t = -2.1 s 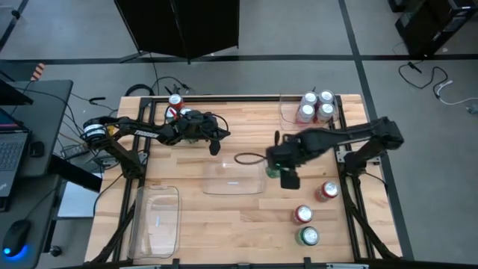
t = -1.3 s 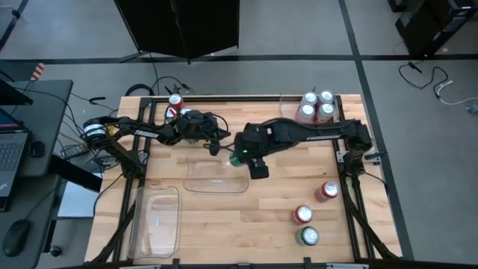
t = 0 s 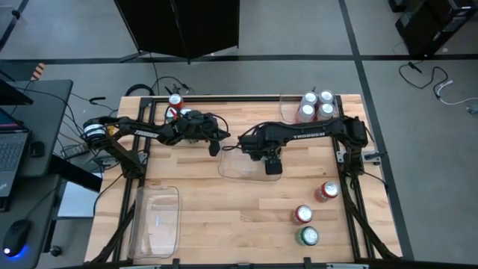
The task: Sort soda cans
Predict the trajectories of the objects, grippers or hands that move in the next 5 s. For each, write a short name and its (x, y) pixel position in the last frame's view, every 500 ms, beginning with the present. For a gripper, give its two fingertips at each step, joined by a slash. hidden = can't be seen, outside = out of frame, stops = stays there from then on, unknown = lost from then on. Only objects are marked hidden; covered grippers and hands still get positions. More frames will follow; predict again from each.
green soda can: (307, 236) (307, 236) (307, 236) (307, 236) (307, 236) (307, 236) (307, 236) hidden hidden (276, 188) (274, 175)
robot's right gripper: (273, 161)/(272, 147) (268, 160)/(268, 142) (270, 154)/(270, 139) (287, 180)/(289, 171) (314, 209)/(315, 208) (309, 234)/(313, 226) (307, 247)/(314, 227) (310, 248)/(315, 231) (305, 250)/(306, 234) (283, 188)/(285, 173) (278, 172)/(281, 158)

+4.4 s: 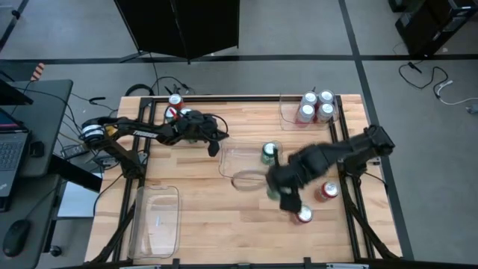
green soda can: (276, 191) (274, 178) (272, 165) stops
robot's left gripper: (229, 135)/(229, 135) (229, 135)/(229, 136) (228, 137)/(228, 137) (228, 137)/(228, 137) (228, 137)/(228, 138) (224, 138)/(224, 139) (204, 130)/(204, 130) (180, 135)/(183, 138) (179, 128)/(188, 140) (180, 120)/(191, 132) (183, 125)/(192, 136)
robot's right gripper: (286, 199)/(288, 184) (278, 170)/(280, 156) (276, 175)/(278, 162) (276, 173)/(279, 160) (276, 170)/(280, 153) (274, 161)/(275, 151) (253, 157)/(254, 157) (256, 157)/(256, 157) (254, 159)/(254, 159) (255, 164)/(255, 164) (255, 167)/(255, 167)

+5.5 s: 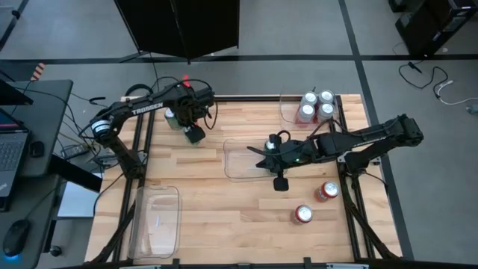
clear plastic tray: (255, 158) (255, 158) (255, 158) (251, 159) (248, 159) stops
green soda can: (275, 164) (275, 164) (275, 164) (270, 165) (268, 166) (267, 166) stops
green soda can: (192, 134) (214, 141) (236, 147) (249, 158) (252, 161) (253, 165) (252, 168) stops
robot's left gripper: (187, 125)/(193, 135) (204, 116)/(210, 129) (227, 134)/(229, 147) (241, 145)/(241, 158) (244, 149)/(244, 162) (246, 157)/(246, 170) (249, 158)/(249, 176) (248, 156)/(248, 174) (239, 145)/(239, 160) (221, 141)/(223, 152) (177, 118)/(185, 125)
robot's right gripper: (257, 167)/(257, 167) (284, 155)/(284, 155) (292, 155)/(292, 155) (284, 153)/(284, 153) (278, 156)/(278, 156) (277, 157)/(277, 157) stops

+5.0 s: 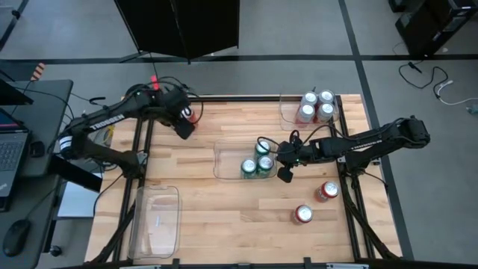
green soda can: hidden (173, 119) (173, 119) (173, 119) (173, 119) (174, 119) (175, 119) (179, 118) (178, 116) (183, 119) (200, 126)
robot's left gripper: (177, 118)/(185, 125) (171, 114)/(179, 120) (166, 114)/(168, 115) (165, 109)/(170, 113) (164, 108)/(175, 118) (163, 112)/(173, 122) (165, 113)/(174, 122) (171, 110)/(181, 119) (171, 113)/(178, 121) (168, 113)/(175, 120) (172, 108)/(179, 116)

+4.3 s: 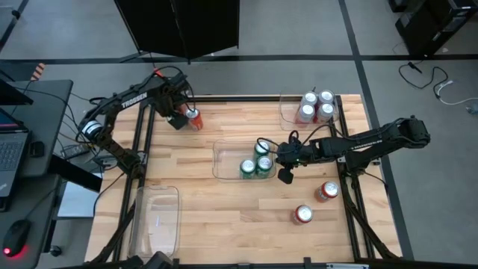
green soda can: (176, 116) (193, 123) (211, 130) (229, 137) (233, 144) (238, 151) (240, 155) stops
robot's left gripper: (167, 117)/(175, 124) (168, 111)/(175, 119) (186, 109)/(192, 119) (217, 127)/(220, 138) (233, 142)/(233, 154) (236, 144)/(235, 156) (234, 143)/(233, 158) (231, 140)/(231, 149) (218, 152)/(218, 153) (229, 155)/(229, 155) (228, 152)/(228, 152)

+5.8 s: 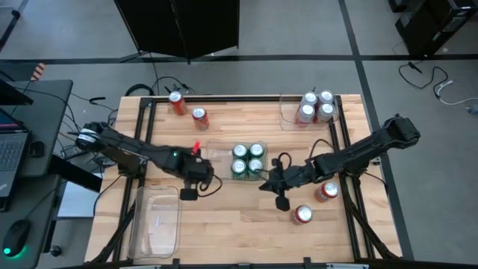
clear plastic tray: (236, 161) (242, 156) (251, 135) (251, 120) (252, 114) (252, 110) stops
green soda can: (255, 154) (261, 152) (270, 133) (269, 115) (270, 110) (270, 104) stops
green soda can: (255, 168) (258, 167) (267, 146) (270, 127) (272, 122) (270, 114) stops
green soda can: (239, 170) (243, 166) (252, 146) (255, 129) (257, 124) (255, 116) stops
green soda can: (240, 155) (245, 152) (254, 132) (254, 117) (256, 111) (255, 104) stops
clear plastic tray: (155, 222) (155, 222) (155, 222) (155, 222) (155, 222) (155, 222) (155, 222) (155, 222) (155, 222) (167, 212) (176, 205)
robot's left gripper: (199, 176)/(199, 176) (209, 168)/(209, 168) (219, 147)/(219, 147) (224, 143)/(224, 143) (229, 134)/(229, 134) (226, 122)/(226, 122) (231, 127)/(231, 127) (216, 156)/(216, 156) (181, 176)/(181, 176) (172, 191)/(172, 191) (212, 179)/(212, 179)
robot's right gripper: (260, 188)/(260, 188) (257, 181)/(257, 181) (262, 159)/(262, 159) (268, 140)/(268, 140) (268, 136)/(268, 136) (268, 128)/(268, 128) (269, 125)/(269, 125) (264, 139)/(264, 139) (259, 153)/(259, 153) (258, 156)/(258, 156) (258, 159)/(258, 159)

